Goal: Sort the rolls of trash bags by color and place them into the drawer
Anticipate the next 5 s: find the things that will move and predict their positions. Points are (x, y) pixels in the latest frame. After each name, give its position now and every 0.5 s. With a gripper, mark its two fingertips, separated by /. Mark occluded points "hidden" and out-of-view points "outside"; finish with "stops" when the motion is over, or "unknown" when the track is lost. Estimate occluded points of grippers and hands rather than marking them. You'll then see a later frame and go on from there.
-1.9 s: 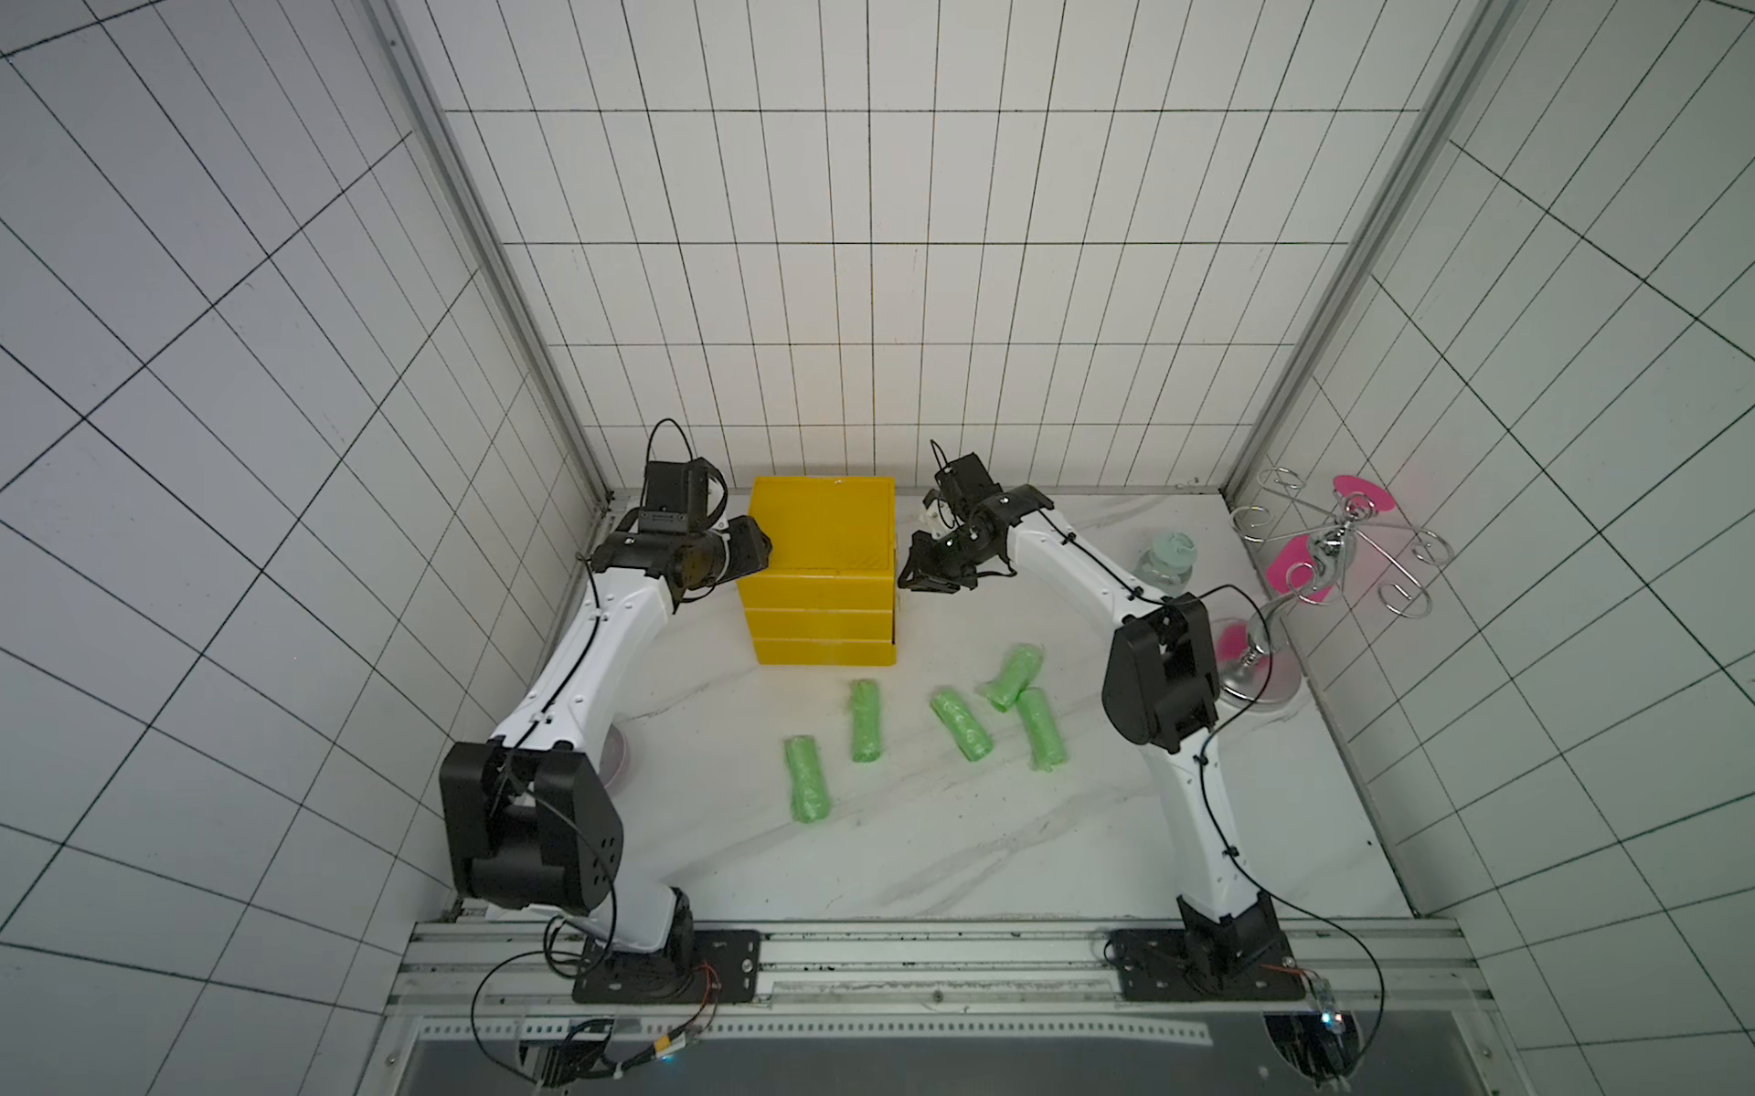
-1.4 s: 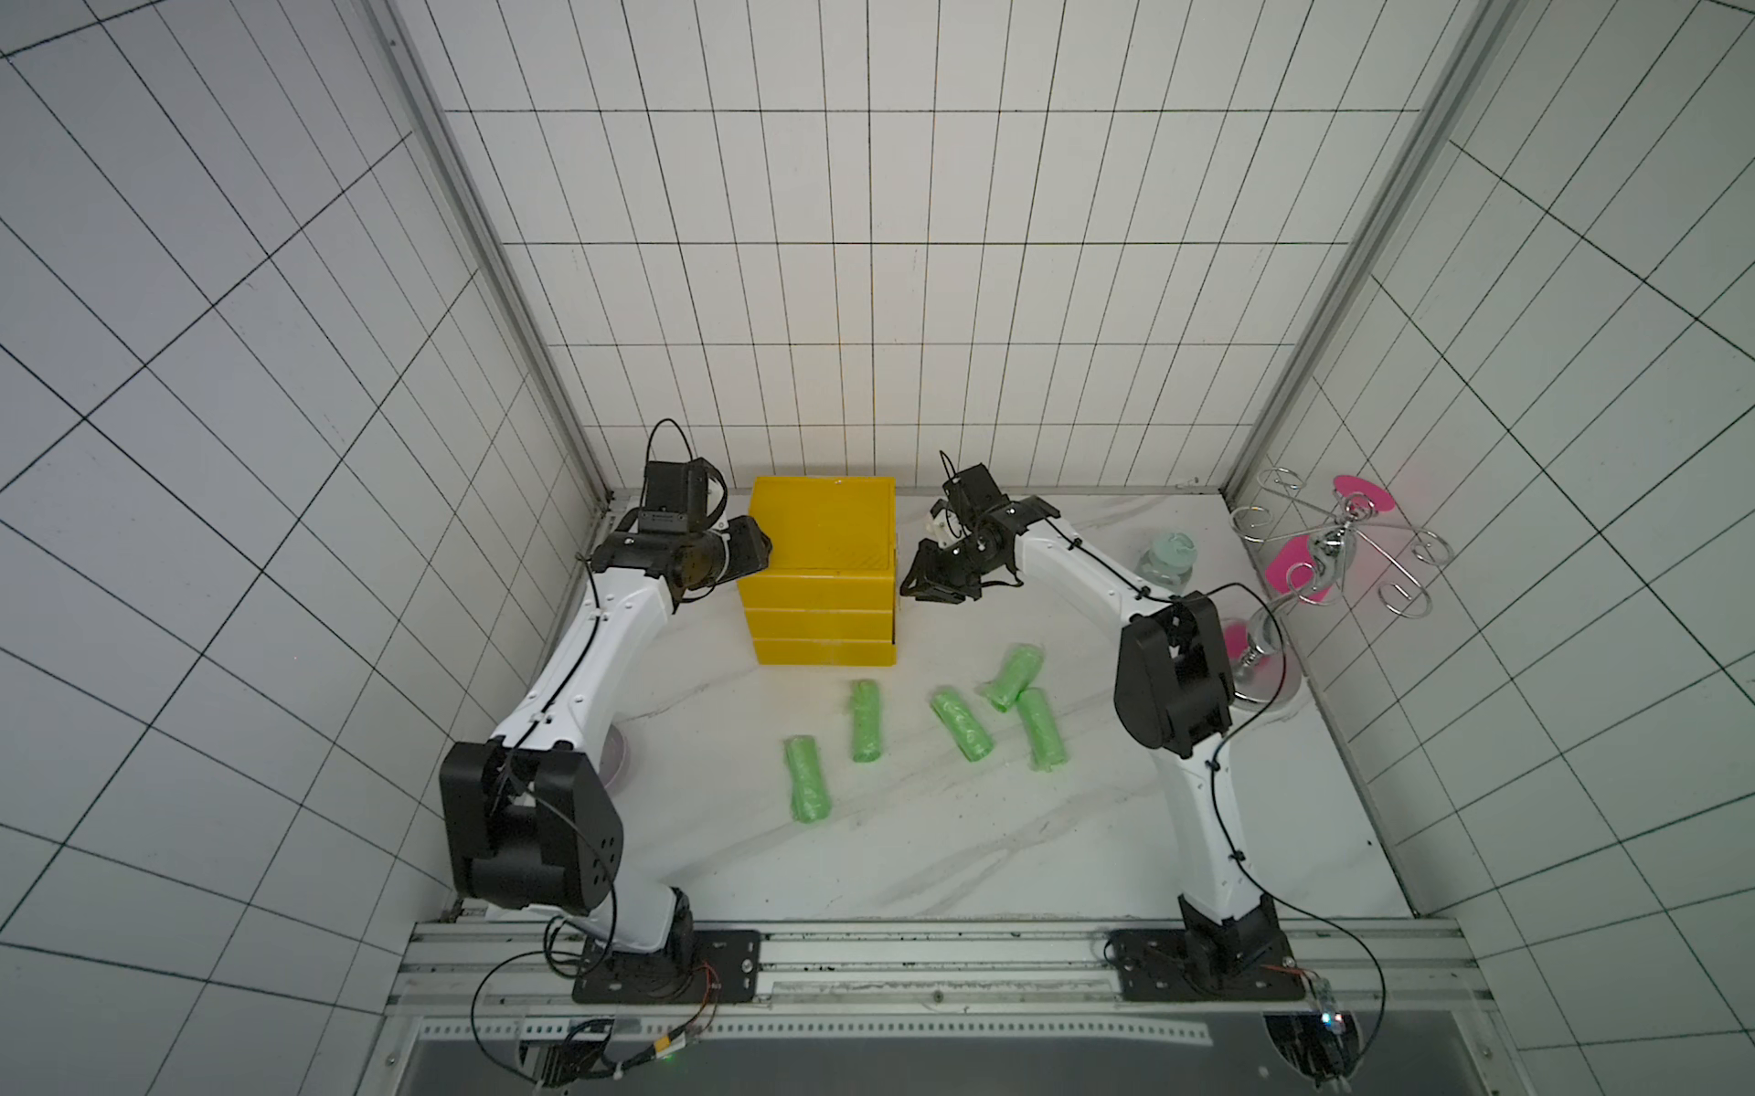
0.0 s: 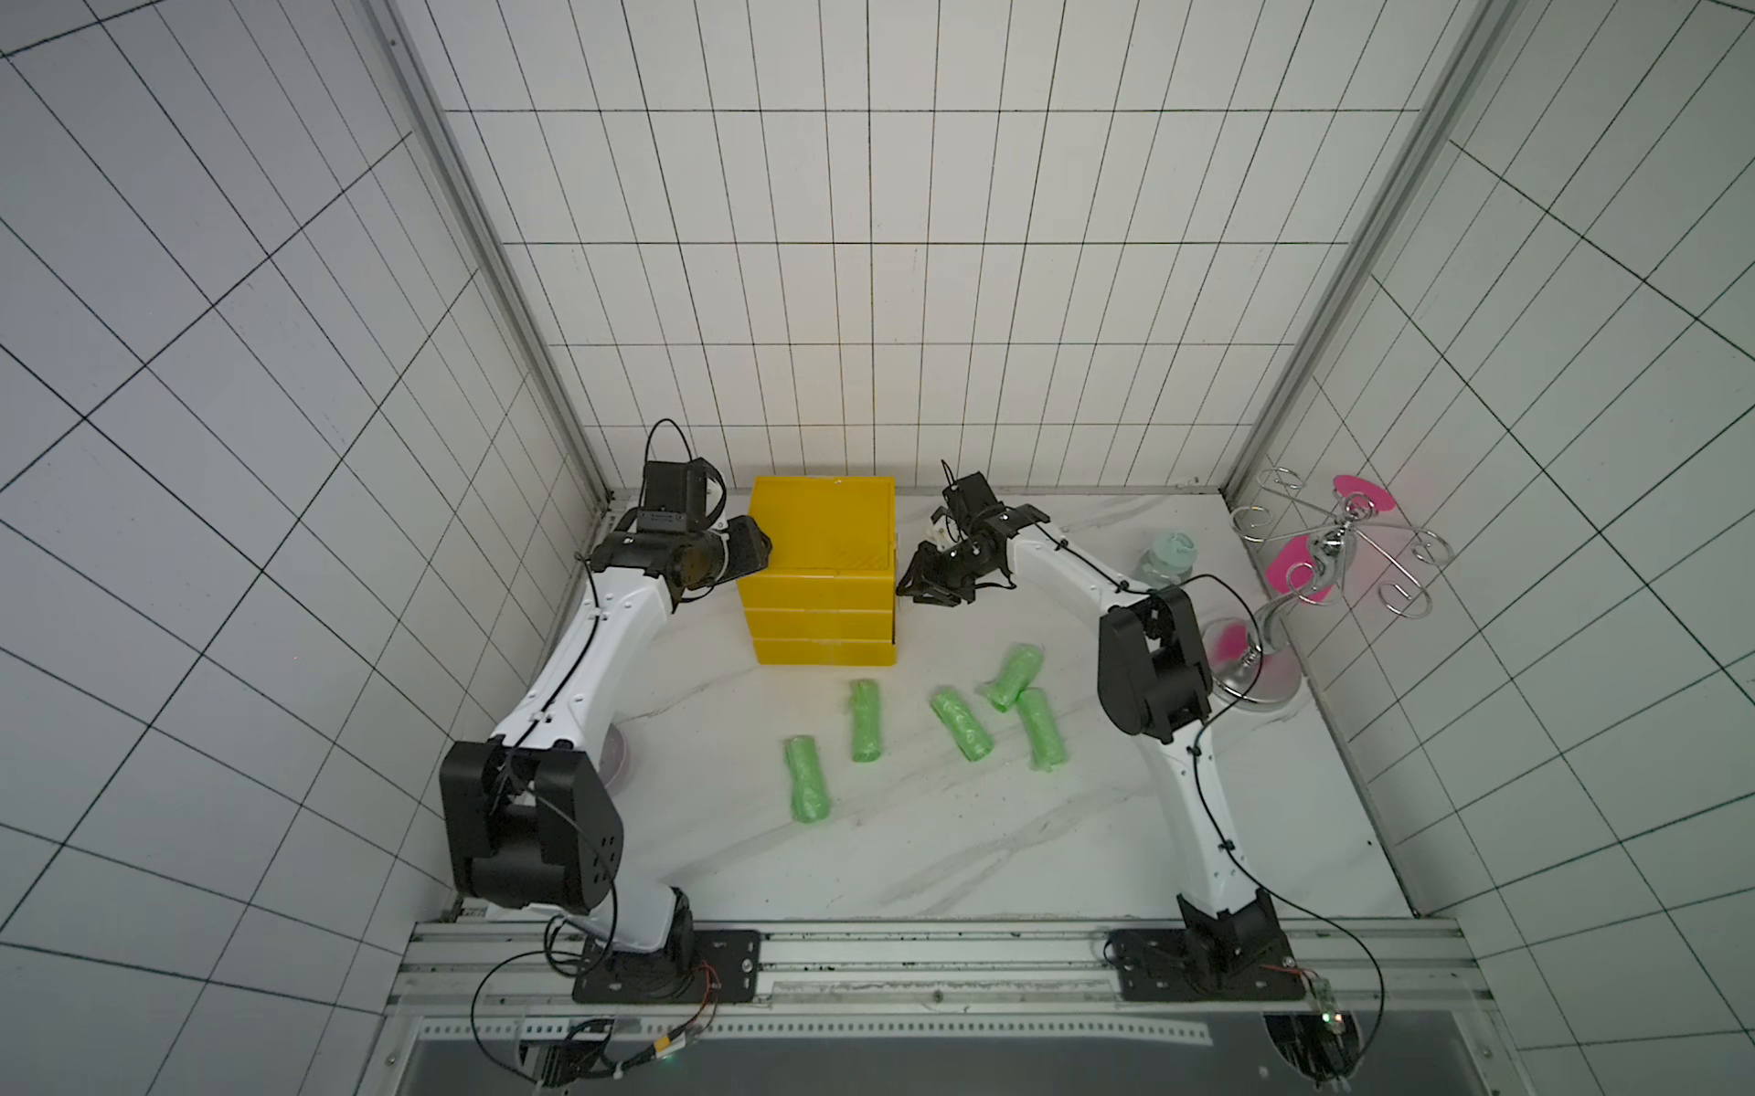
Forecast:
yellow drawer: (836, 606) (858, 606) (894, 606) (949, 603) stops
green trash bag roll: (1042, 726) (1042, 726) (1042, 726) (1042, 726) (1042, 726) (1042, 726) (1042, 726) (1043, 728) (1045, 732) (1045, 716) (1020, 672)
robot's left gripper: (745, 555)/(771, 546) (745, 556)/(771, 547) (745, 556)/(770, 546) (745, 555)/(770, 546) (740, 559)/(775, 546) (723, 553)/(761, 538) (724, 613)/(762, 598) (757, 697)/(793, 683) (763, 696)/(798, 680) (759, 671)/(795, 656) (709, 577)/(749, 560)
robot's right gripper: (898, 590)/(915, 597) (903, 590)/(912, 594) (951, 588)/(954, 589) (1002, 590)/(1005, 591) (996, 576)/(1017, 582) (1010, 555)/(1038, 560) (1026, 601)/(1055, 604) (1030, 687)/(1060, 689) (1021, 724)/(1052, 722) (1036, 721)/(1046, 720) (1008, 663)/(1018, 663)

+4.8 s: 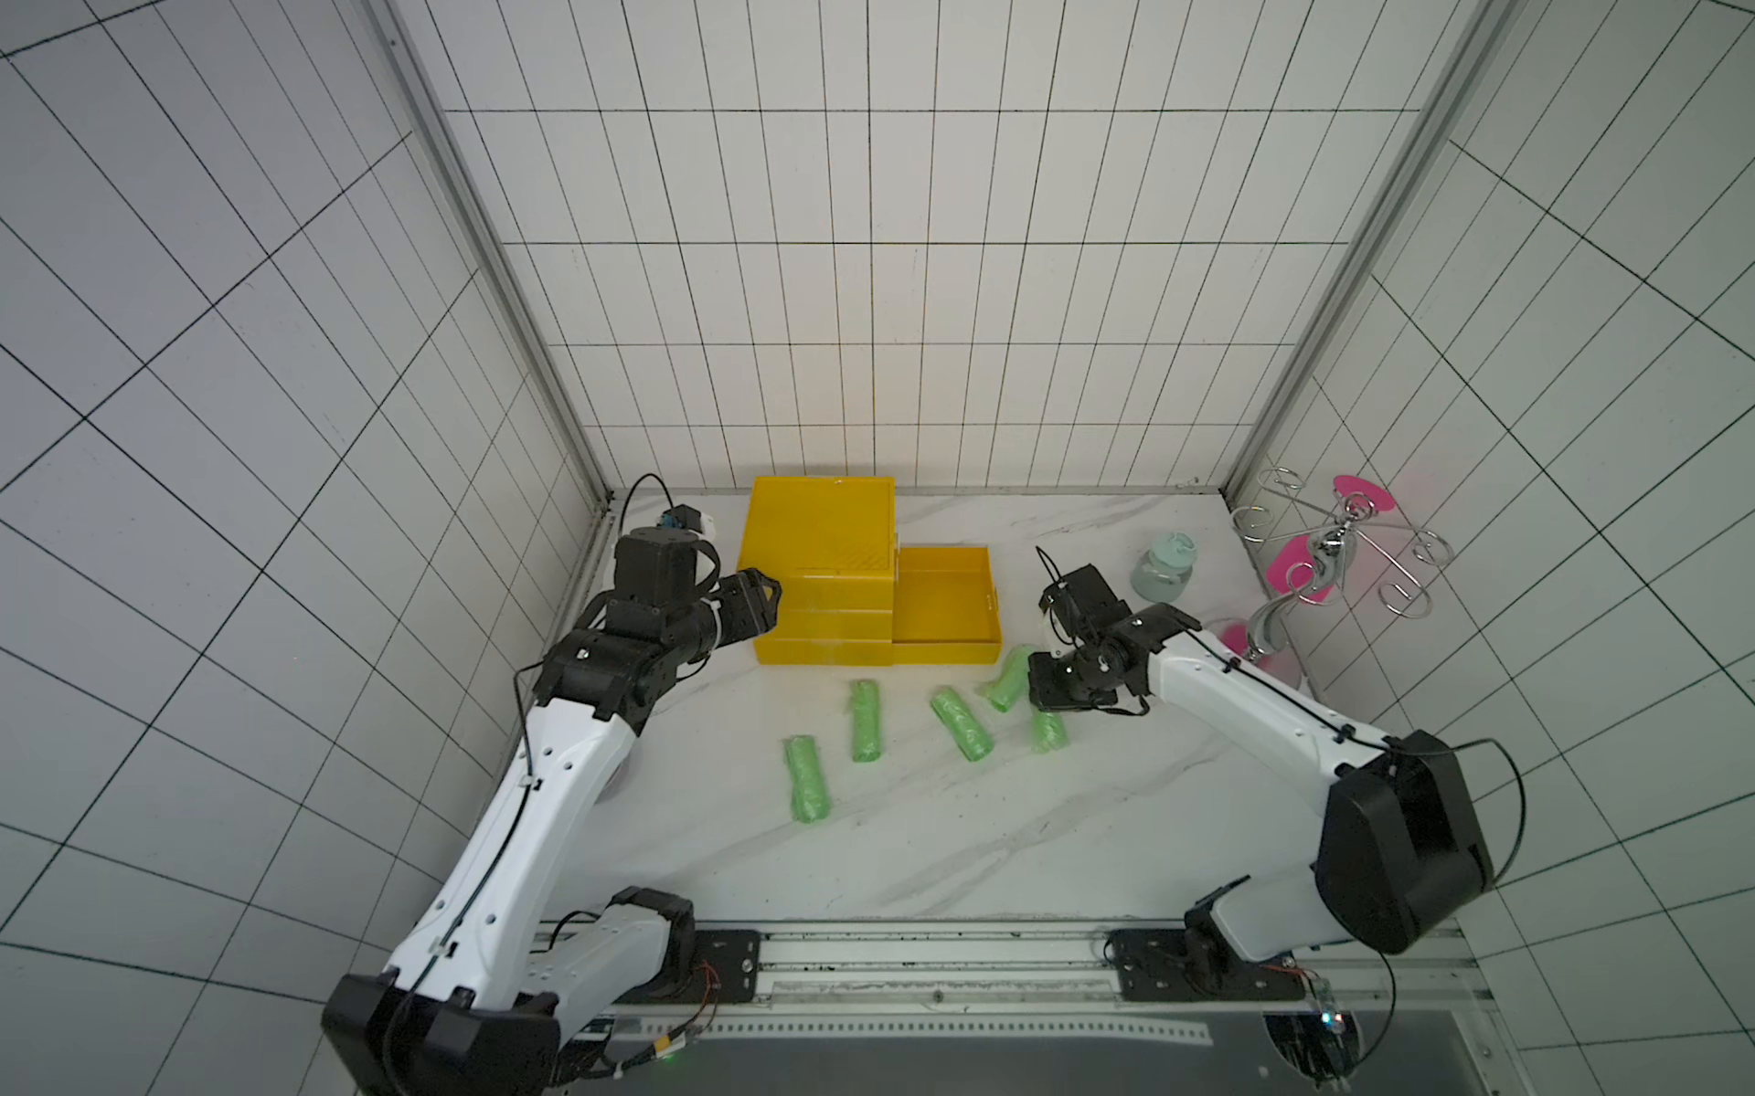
green trash bag roll: (1045, 707) (982, 619) (949, 597) (924, 597) (902, 609) stops
green trash bag roll: (960, 723) (960, 723) (960, 723) (960, 723) (960, 723) (960, 723) (960, 723) (962, 723) (967, 712) (970, 685) (956, 651)
robot's left gripper: (736, 602)/(776, 588) (711, 577)/(748, 561) (722, 564)/(754, 550) (734, 557)/(764, 544) (738, 558)/(766, 545) (734, 564)/(763, 551) (736, 613)/(768, 601) (777, 722)/(809, 710) (781, 726)/(813, 713) (756, 651)/(796, 636) (707, 567)/(747, 548)
robot's right gripper: (1032, 698)/(1043, 698) (968, 612)/(977, 613) (942, 585)/(951, 587) (917, 587)/(925, 591) (896, 585)/(914, 595) (922, 557)/(943, 565) (951, 641)/(978, 641) (945, 719)/(978, 713) (954, 724)/(969, 721) (958, 693)/(971, 692) (942, 601)/(953, 603)

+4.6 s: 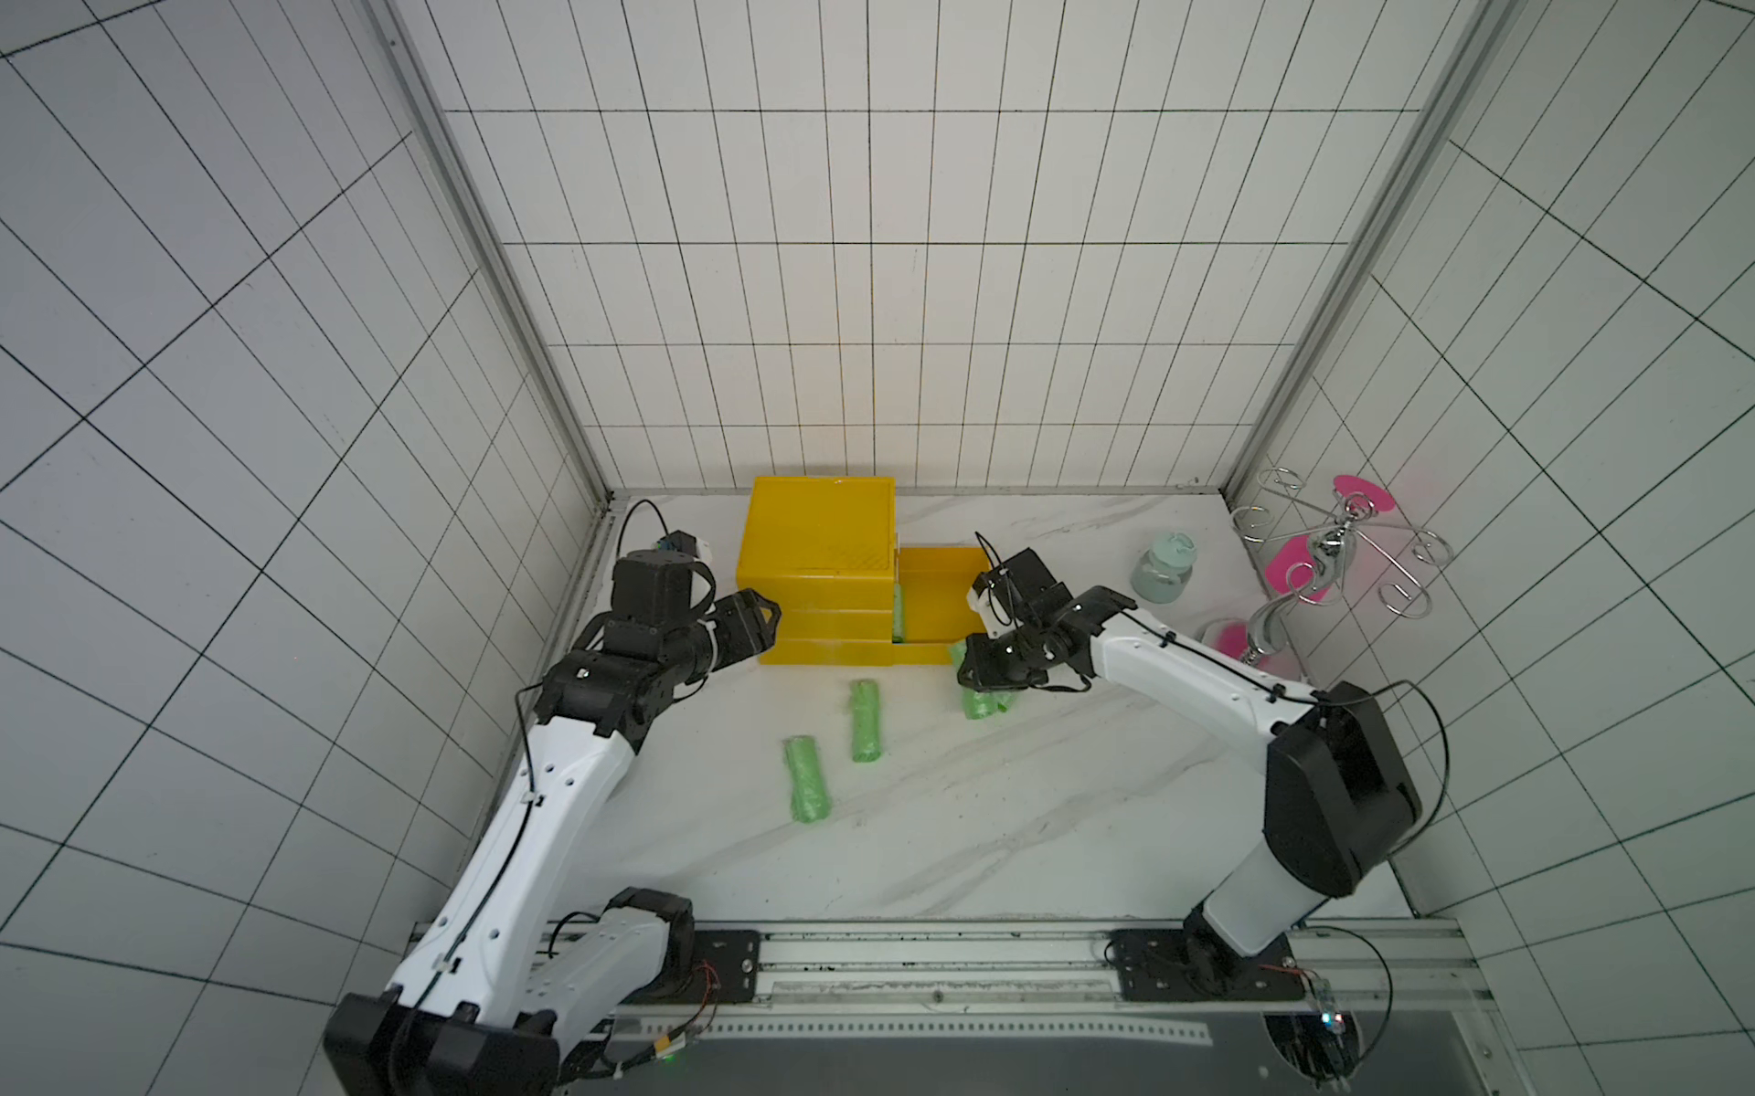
green trash bag roll: (971, 680) (952, 643) (933, 607) (915, 609) stops
green trash bag roll: (1012, 677) (1012, 677) (1012, 677) (1012, 677) (1012, 677) (1012, 677) (1012, 677) (1017, 677) (1011, 654) (975, 598) (944, 602)
robot's left gripper: (736, 627)/(777, 610) (712, 567)/(751, 548) (726, 564)/(760, 547) (729, 562)/(762, 545) (727, 565)/(761, 548) (708, 564)/(744, 547) (702, 622)/(740, 605) (705, 629)/(742, 612) (704, 598)/(743, 581) (716, 567)/(752, 550) (726, 568)/(758, 553)
robot's right gripper: (962, 678)/(975, 678) (937, 593)/(948, 596) (922, 593)/(933, 597) (903, 598)/(924, 608) (923, 564)/(949, 574) (996, 650)/(1023, 656) (1009, 668)/(1041, 677) (1008, 672)/(1030, 679) (1029, 660)/(1042, 663) (975, 586)/(986, 588) (933, 597)/(943, 599)

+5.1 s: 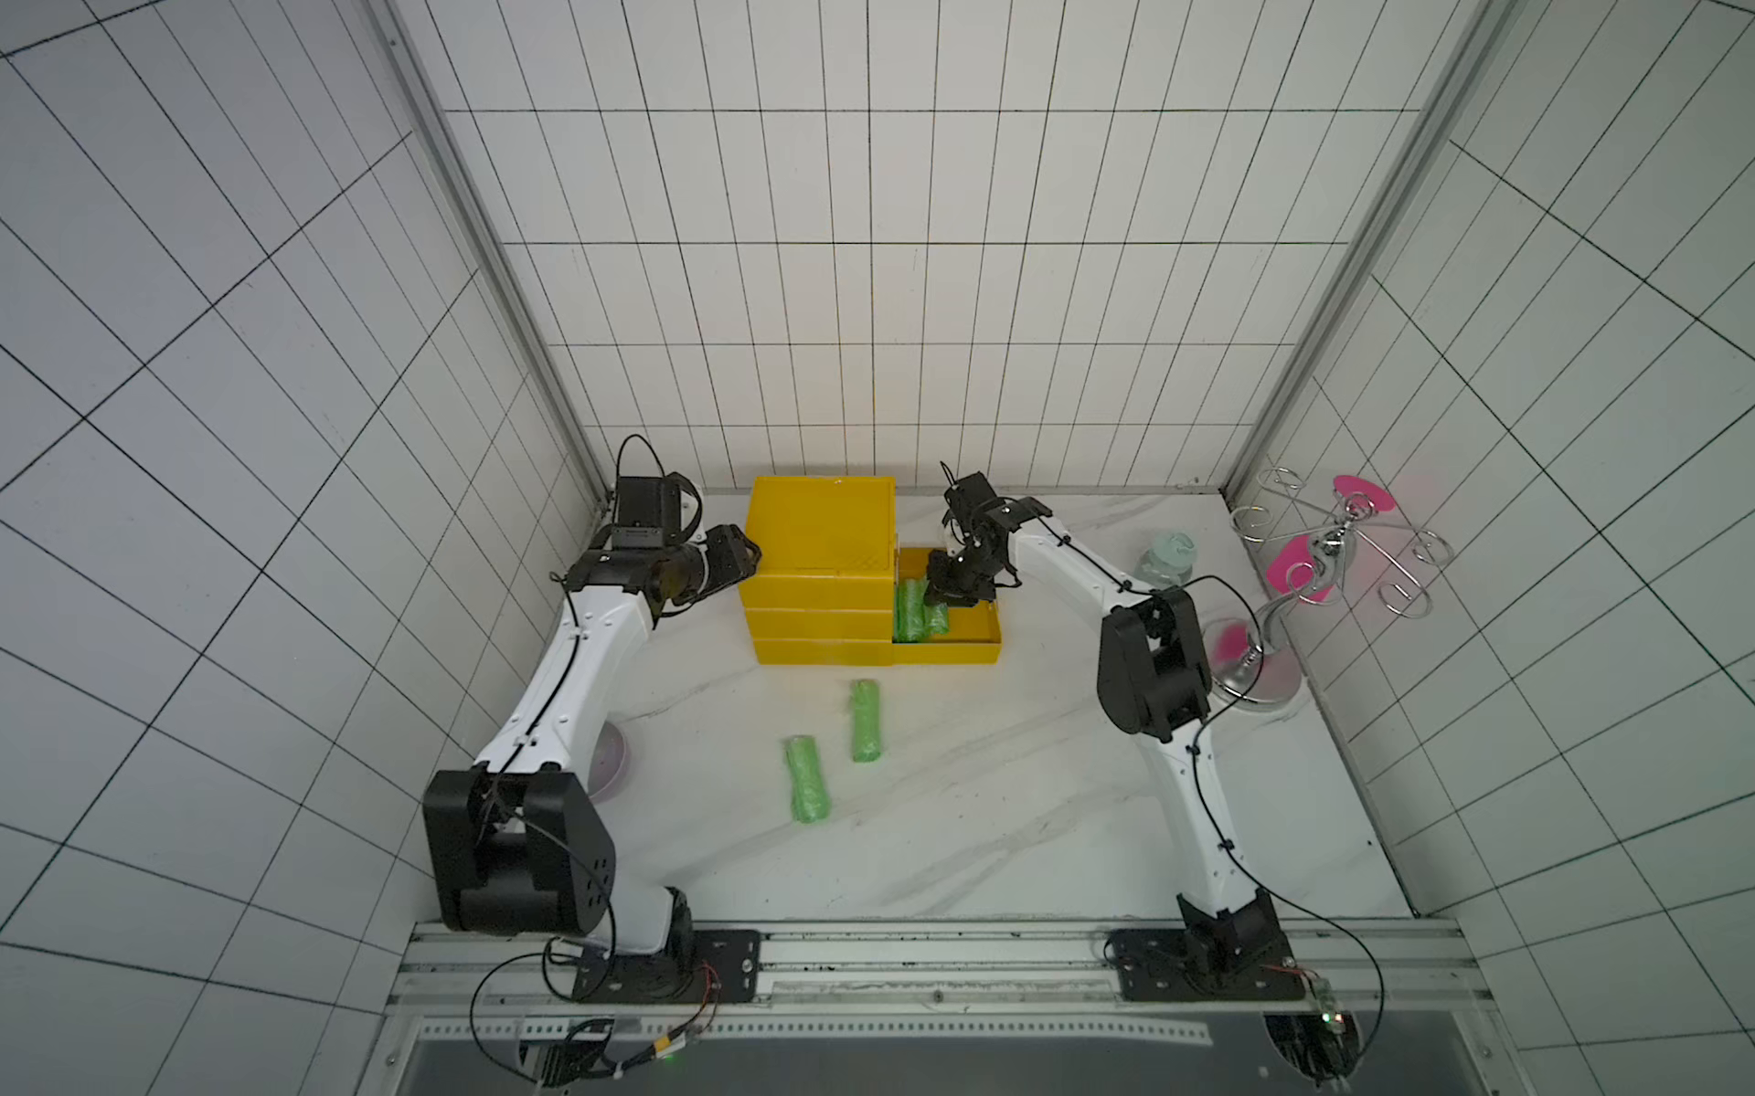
green trash bag roll: (864, 721) (864, 721) (864, 721) (864, 721) (864, 721) (869, 719) (916, 680) (948, 619) stops
robot's left gripper: (727, 568)/(758, 552) (731, 569)/(762, 555) (727, 570)/(759, 555) (704, 606)/(739, 589) (710, 673)/(747, 654) (712, 674)/(749, 655) (706, 625)/(745, 606) (708, 563)/(744, 545) (728, 566)/(759, 550) (742, 564)/(771, 550) (726, 586)/(757, 570)
robot's right gripper: (926, 600)/(937, 602) (900, 599)/(928, 607) (937, 561)/(964, 568) (914, 665)/(945, 667) (858, 737)/(893, 738) (861, 731)/(875, 732) (902, 698)/(912, 700) (957, 626)/(966, 629) (942, 606)/(950, 609) (928, 617)/(949, 623) (941, 579)/(970, 587)

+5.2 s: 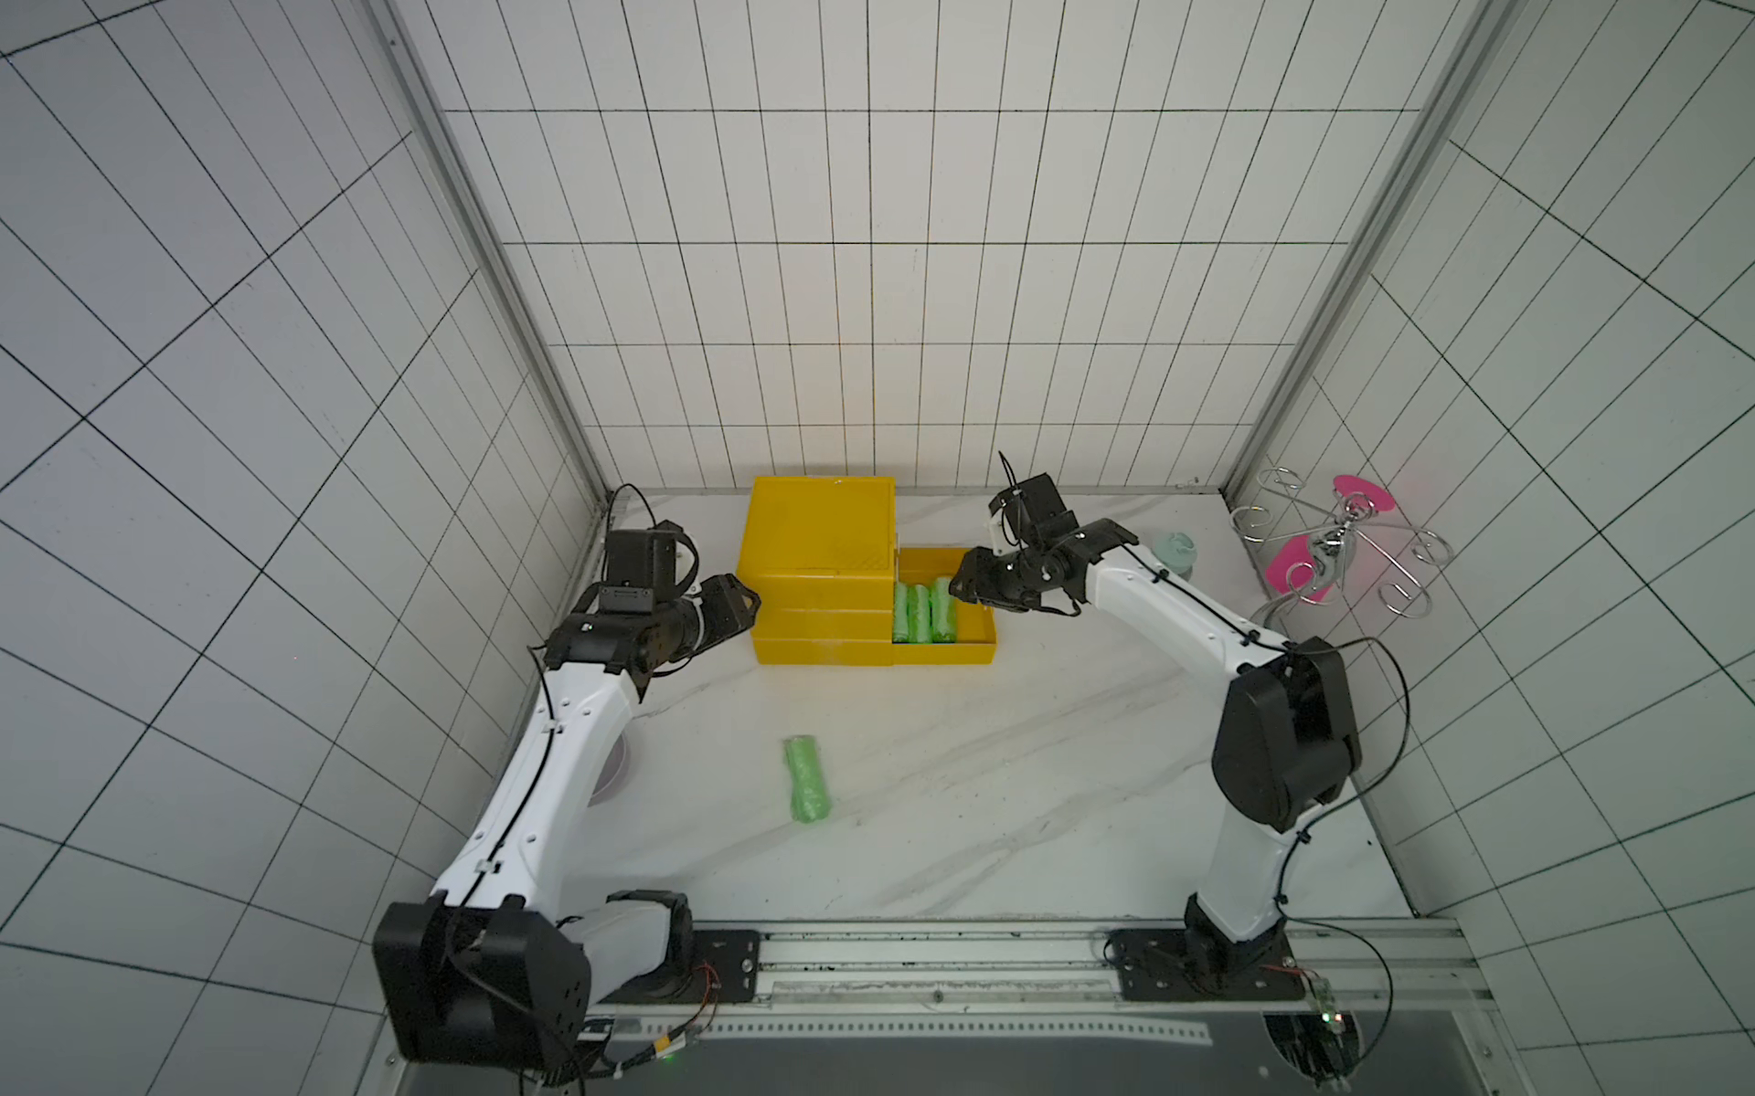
green trash bag roll: (806, 778) (806, 778) (806, 778) (814, 773) (856, 715) (873, 705) (921, 660) (956, 591) (962, 599) stops
robot's left gripper: (727, 617)/(758, 601) (773, 739)/(807, 725) (783, 768)/(814, 753) (806, 761)/(818, 756) (849, 701)/(859, 696) (874, 685)/(883, 679) (852, 637)/(888, 619) (721, 538)/(760, 523) (731, 558)/(766, 546) (743, 554)/(774, 543) (745, 553)/(774, 542)
robot's right gripper: (950, 590)/(978, 596) (947, 675)/(975, 676) (941, 710)/(969, 711) (924, 718)/(951, 720) (890, 722)/(912, 729) (877, 715)/(889, 722) (907, 701)/(913, 705) (951, 599)/(960, 600) (962, 611)/(972, 611) (952, 610)/(979, 610) (996, 553)/(1018, 555)

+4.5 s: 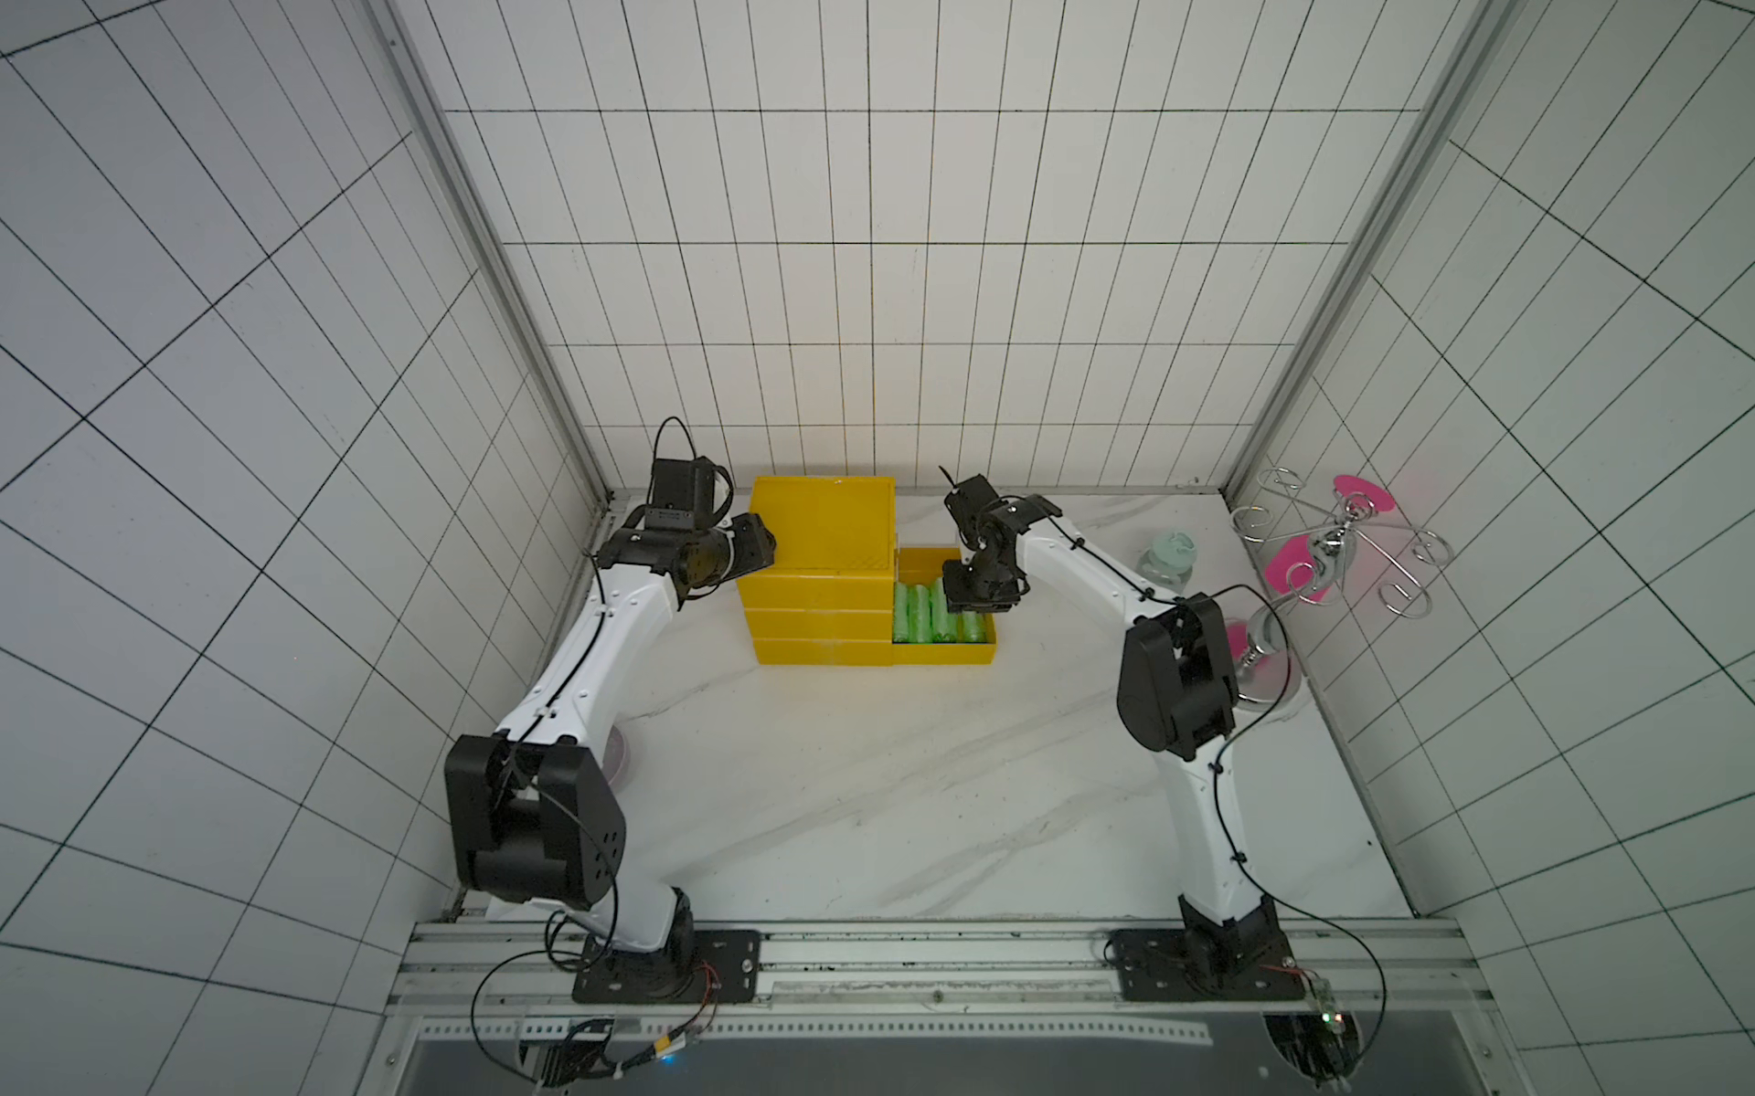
yellow drawer: (938, 606) (936, 605) (934, 604) (922, 603) (869, 605) (847, 603) stops
green trash bag roll: (968, 611) (967, 610) (966, 609) (956, 609) (911, 613) hidden hidden hidden hidden hidden hidden
robot's left gripper: (743, 554)/(774, 543) (745, 553)/(774, 542) (746, 551)/(774, 541) (747, 551)/(775, 540) (750, 549)/(778, 538) (760, 545)/(788, 535) (731, 562)/(768, 545) (685, 610)/(743, 582) (635, 654)/(700, 625) (650, 668)/(718, 646) (661, 629)/(727, 610)
robot's right gripper: (952, 607)/(979, 607) (1001, 557)/(1022, 559) (1006, 613)/(1022, 614) (983, 614)/(998, 617) (931, 603)/(946, 607) (907, 609)/(921, 614) (937, 607)/(961, 611) (1020, 640)/(1054, 636) (1052, 610)/(1108, 603) (1125, 630)/(1195, 634) (1144, 631)/(1212, 645)

